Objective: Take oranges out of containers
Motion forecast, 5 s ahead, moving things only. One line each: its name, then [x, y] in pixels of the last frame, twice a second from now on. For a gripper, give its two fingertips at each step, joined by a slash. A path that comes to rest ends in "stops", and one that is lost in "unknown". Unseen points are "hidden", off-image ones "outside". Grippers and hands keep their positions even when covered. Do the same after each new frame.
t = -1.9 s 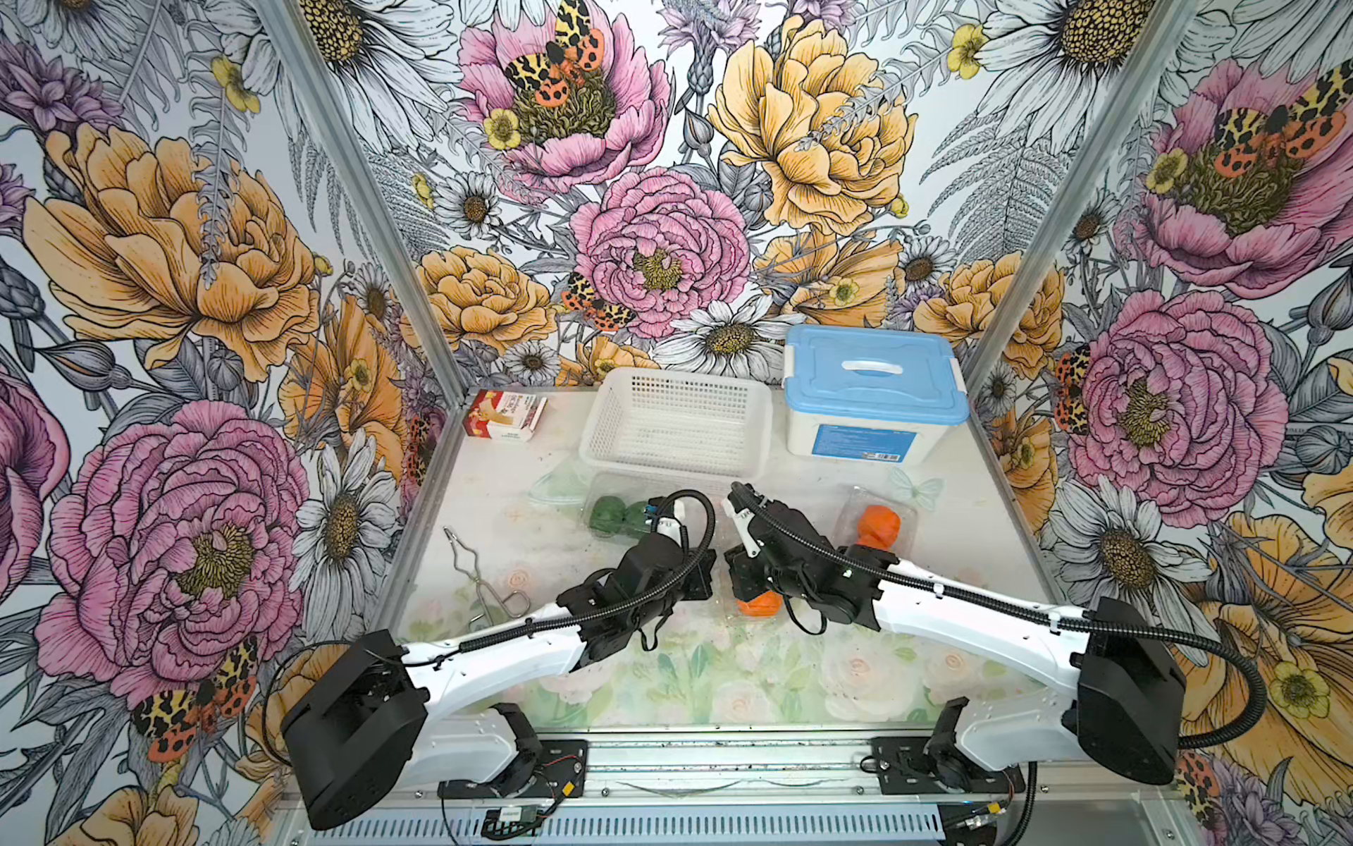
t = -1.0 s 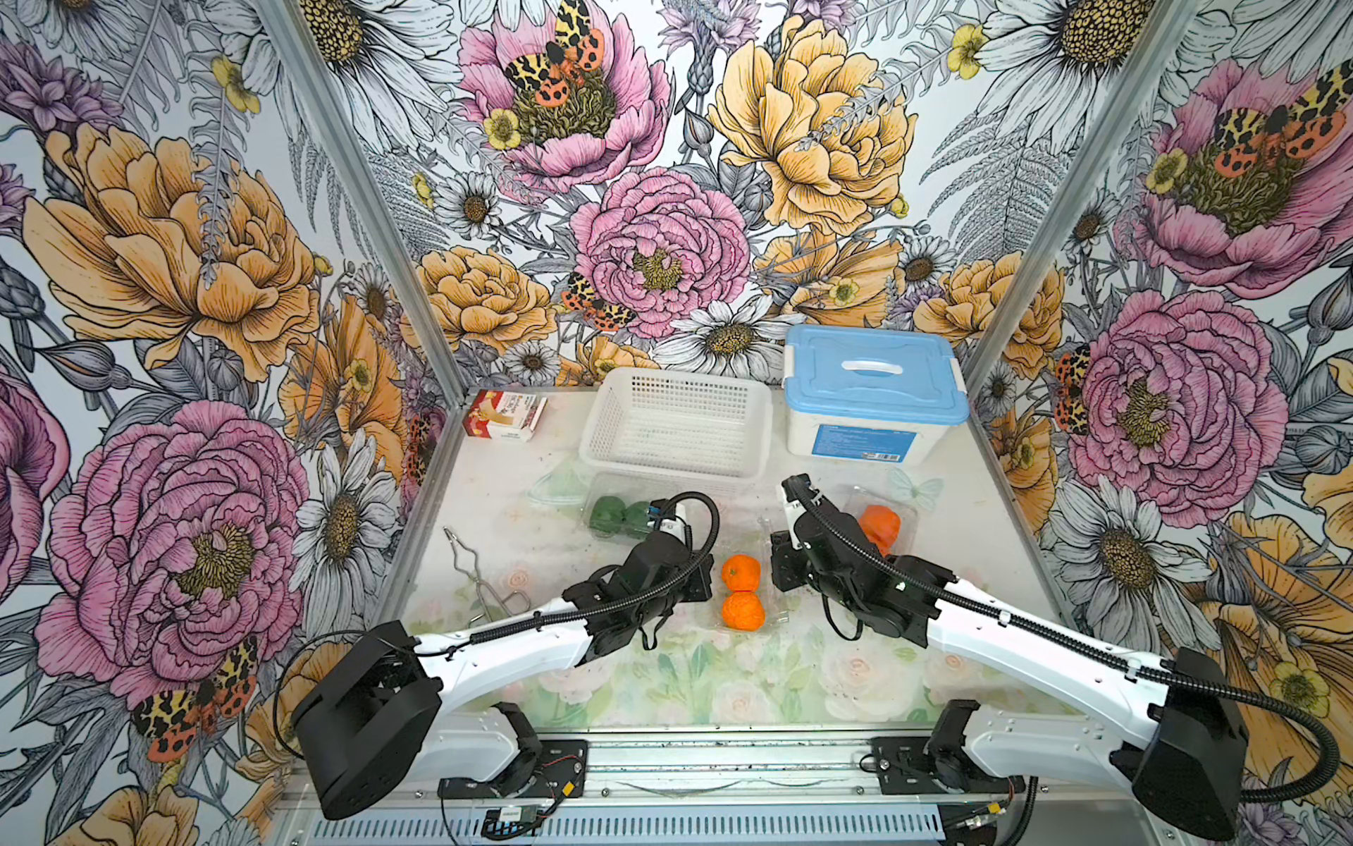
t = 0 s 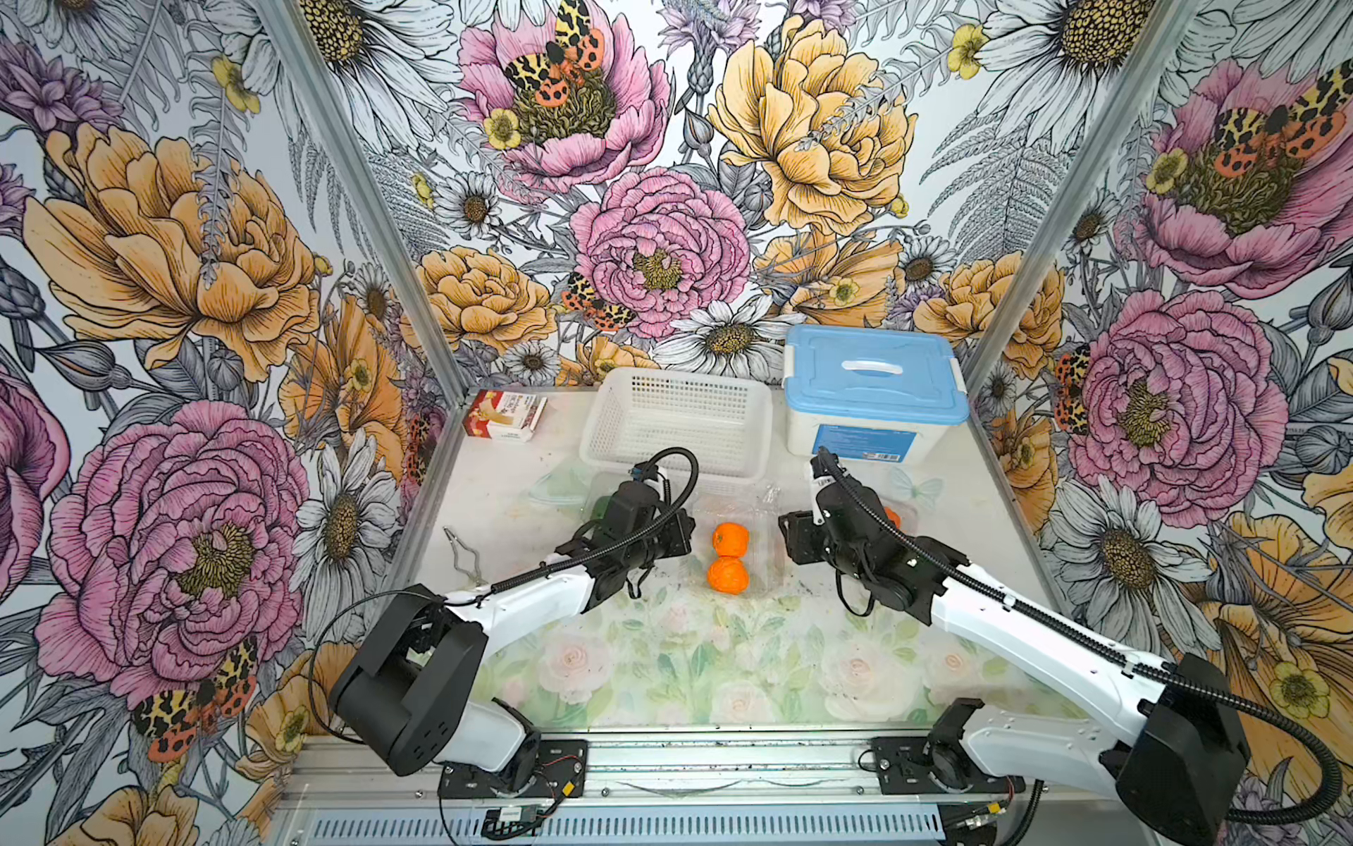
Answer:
orange 1: [727, 575] [717, 564] [717, 560] hidden hidden hidden [708, 556] hidden hidden hidden [721, 575]
robot's left gripper: [692, 523]/[694, 523] [677, 518]/[689, 515] [663, 515]/[696, 514] [614, 538]/[656, 540] [617, 535]/[660, 539] [615, 534]/[662, 538] [620, 542]/[666, 544] stops
robot's right gripper: [780, 520]/[807, 517] [780, 511]/[810, 511] [763, 508]/[795, 508] [706, 545]/[736, 541] [686, 556]/[717, 550] [700, 555]/[737, 547] [695, 563]/[731, 555] stops

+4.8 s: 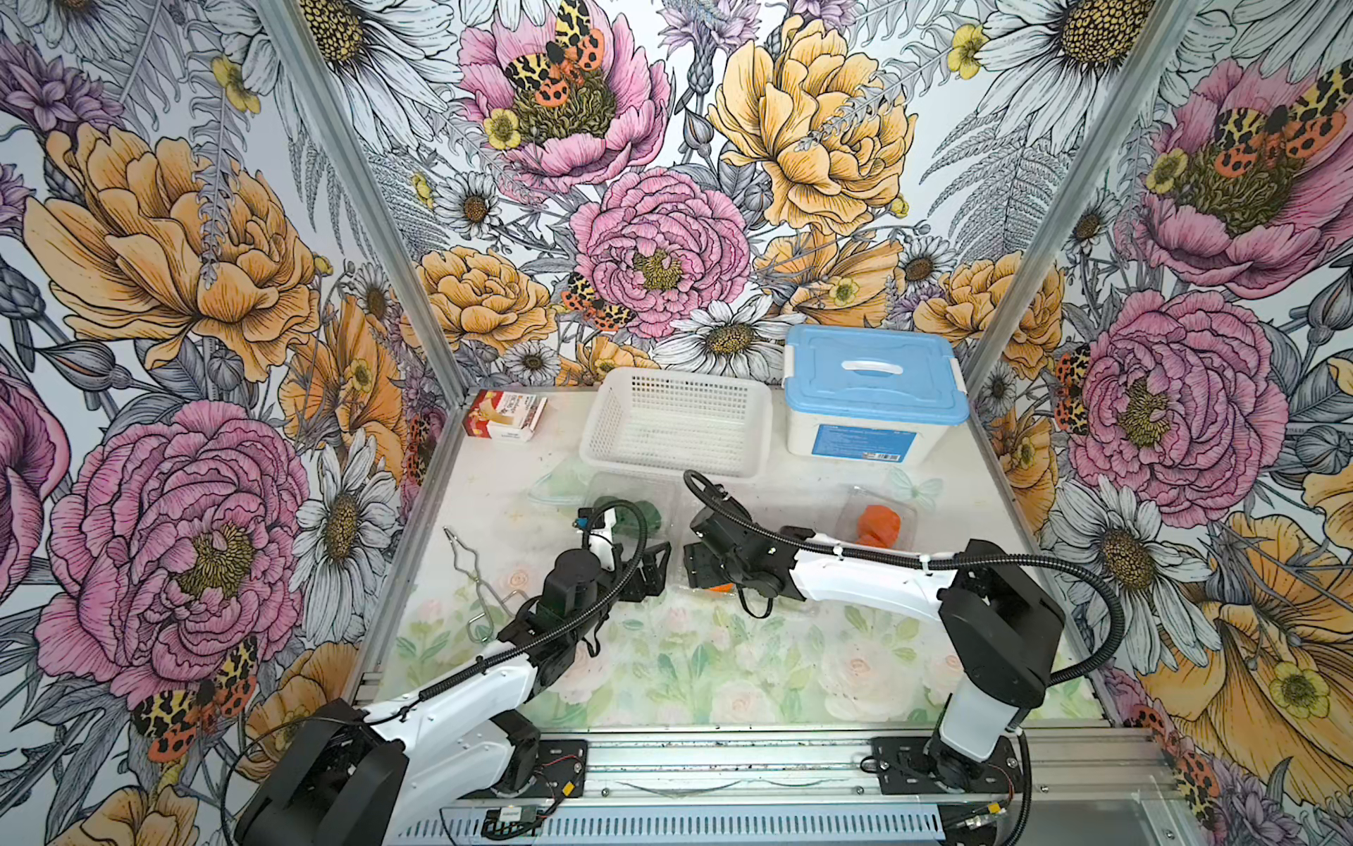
orange 1: [721, 575] hidden hidden hidden [721, 448] hidden hidden [636, 431] stops
robot's left gripper: [623, 546]/[668, 547] [623, 547]/[669, 547] [622, 546]/[668, 546] [622, 547]/[668, 547] [620, 548]/[666, 547] [617, 547]/[663, 546] [627, 540]/[672, 546] [671, 515]/[719, 538] [699, 533]/[740, 556] [736, 522]/[777, 542] [727, 533]/[765, 546]
robot's right gripper: [686, 561]/[724, 553] [695, 572]/[730, 563] [704, 573]/[731, 564] [704, 558]/[731, 551] [709, 467]/[736, 463] [721, 426]/[750, 424] [726, 421]/[765, 415] [757, 464]/[795, 457] [784, 500]/[820, 497] [802, 512]/[839, 510] [819, 508]/[856, 510]

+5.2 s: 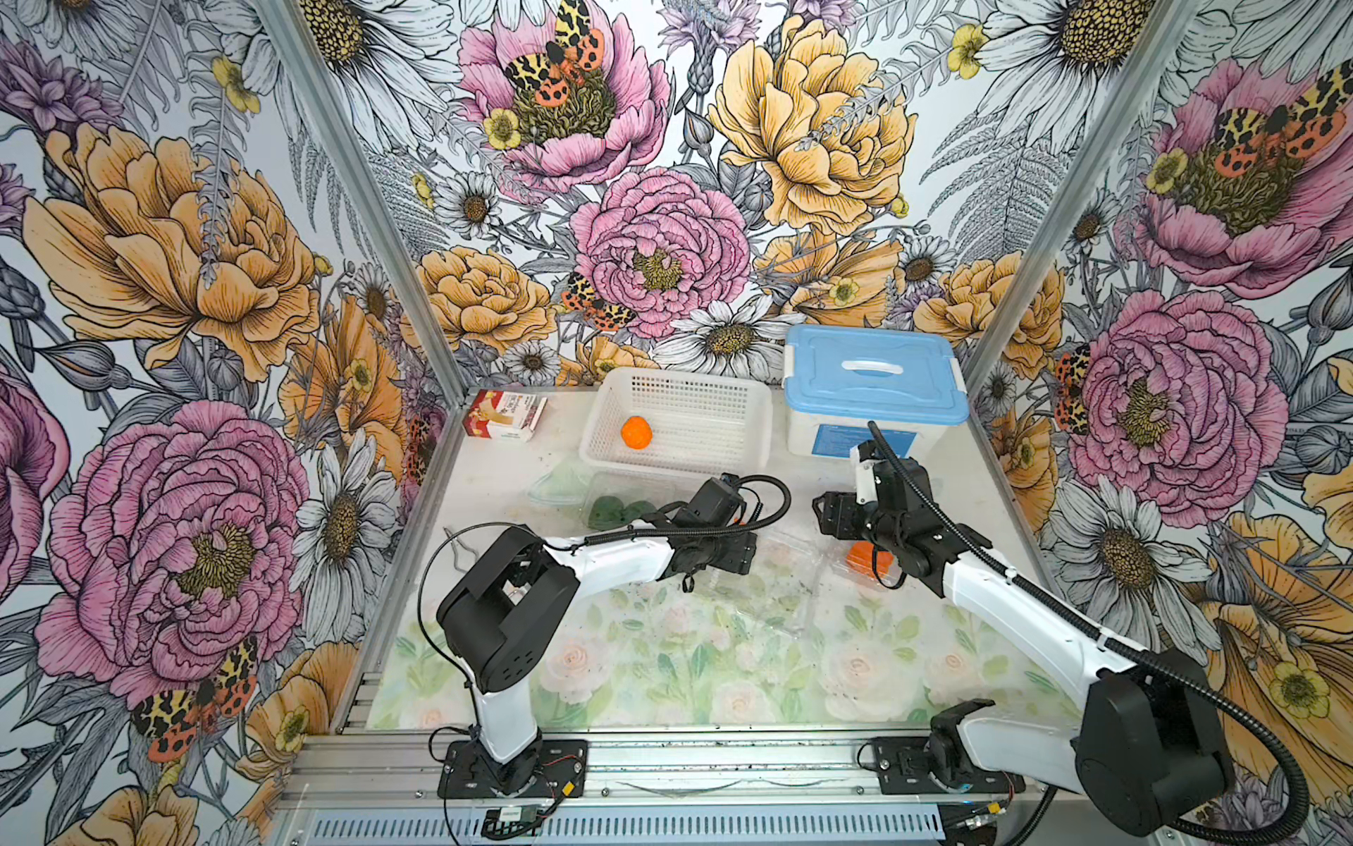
orange 2: hidden hidden [723, 514] [733, 520] hidden [742, 531] hidden hidden [728, 513] [719, 480] [700, 462]
robot's left gripper: [717, 540]/[755, 552] [713, 534]/[754, 542] [711, 536]/[746, 541] [721, 540]/[763, 548] [713, 523]/[756, 530] [709, 524]/[746, 533] [712, 522]/[748, 531] [717, 519]/[744, 525] [716, 518]/[741, 524] [711, 486]/[738, 490] [679, 434]/[708, 435]

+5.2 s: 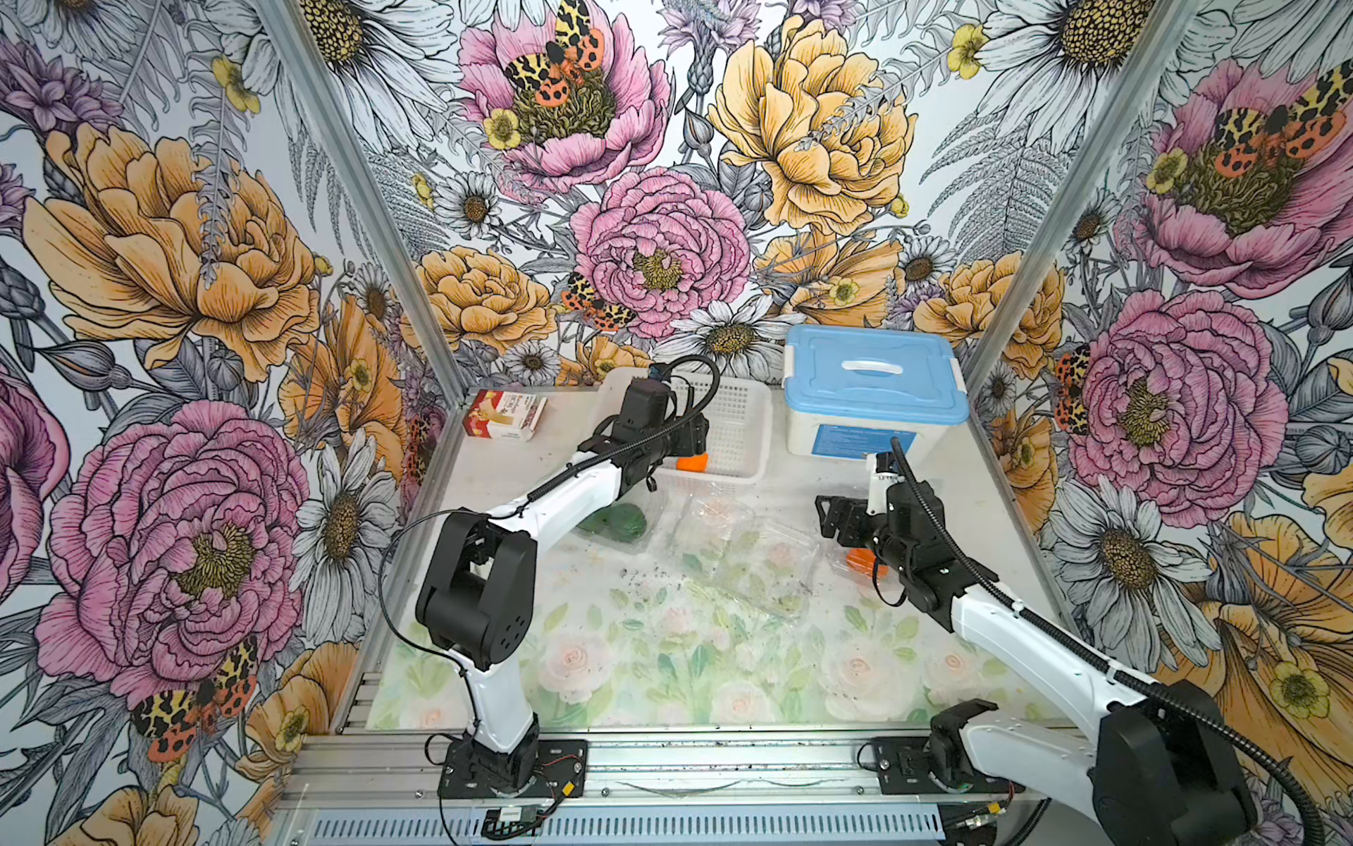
orange 2: [691, 457] hidden [668, 426] stops
robot's left gripper: [672, 425]/[708, 425] [679, 456]/[722, 462] [641, 513]/[688, 524] [609, 531]/[663, 545] [588, 526]/[644, 533] [586, 530]/[641, 535] stops
robot's right gripper: [818, 499]/[860, 504] [817, 504]/[858, 510] [799, 504]/[833, 511] [753, 511]/[784, 513] [699, 508]/[731, 507] [685, 503]/[715, 501] [688, 509]/[709, 506] [695, 508]/[715, 505] [695, 507]/[718, 505] [684, 509]/[712, 508] [672, 501]/[699, 499]

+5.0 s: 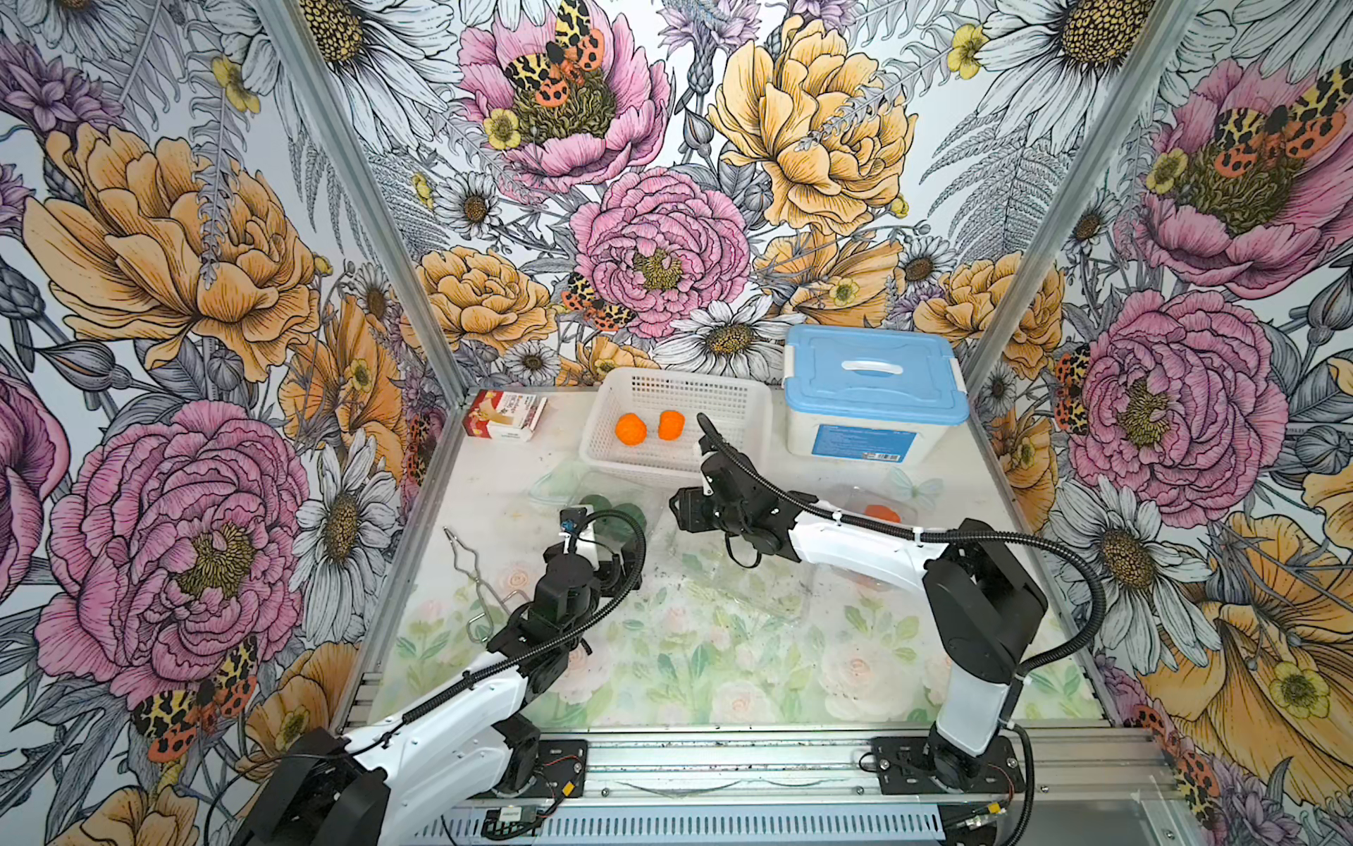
clear clamshell container: [746, 552] [746, 552] [748, 552] [761, 549] [796, 539] [837, 528] [856, 522] stops
clear container with oranges: [877, 537] [877, 537] [877, 537] [882, 535] [906, 532] [939, 535] stops
clear container with green fruit: [611, 512] [611, 512] [611, 512] [611, 512] [611, 512] [611, 512] [611, 512] [612, 512] [631, 505] [660, 508] [689, 520]
robot's left gripper: [582, 537]/[636, 537] [582, 535]/[635, 535] [581, 535]/[635, 536] [581, 535]/[635, 536] [580, 535]/[634, 535] [581, 537]/[635, 537] [575, 533]/[628, 531] [534, 527]/[585, 511] [576, 511]/[626, 502] [622, 511]/[671, 512] [644, 545]/[691, 558]
robot's right gripper: [672, 501]/[699, 499] [674, 511]/[688, 509] [681, 510]/[682, 510] [696, 510]/[697, 510] [736, 522]/[737, 522] [771, 503]/[772, 503] [765, 469]/[797, 470] [720, 489]/[751, 485] [728, 517]/[758, 512] [746, 521]/[777, 517] [750, 525]/[781, 521]

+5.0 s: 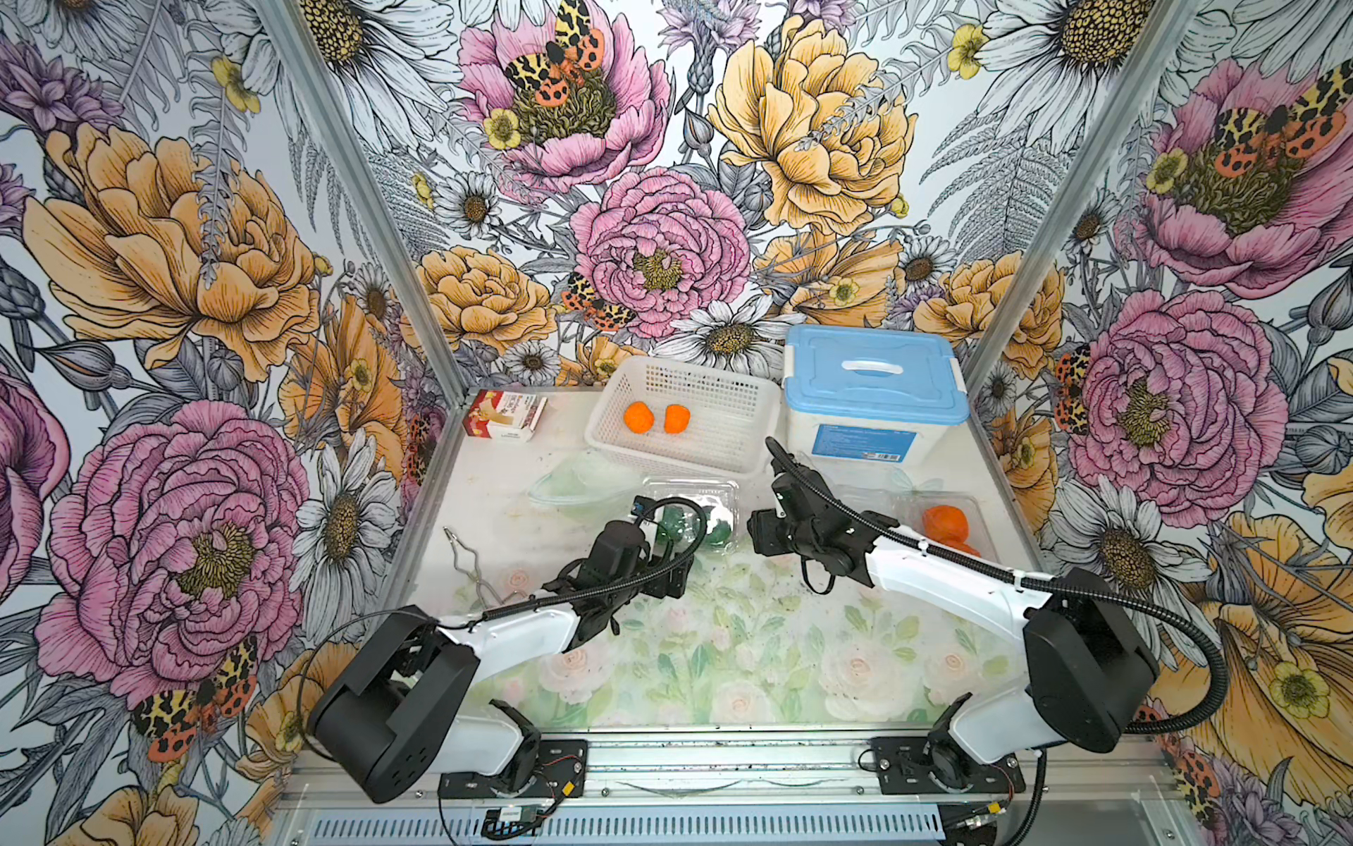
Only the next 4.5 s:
clear container with green fruit: [689, 520] [690, 519] [691, 518] [690, 518] [684, 516] [679, 514] [678, 516] [673, 519] [655, 535] [657, 537]
robot's left gripper: [644, 545]/[691, 558] [612, 526]/[663, 534] [599, 543]/[649, 545] [584, 544]/[634, 540] stops
robot's right gripper: [750, 525]/[781, 521] [732, 505]/[763, 501] [722, 514]/[751, 510] [705, 529]/[734, 524] [681, 545]/[710, 539] [696, 503]/[725, 498] [708, 504]/[737, 501] [695, 521]/[723, 517] [680, 541]/[709, 535] [702, 513]/[731, 509]

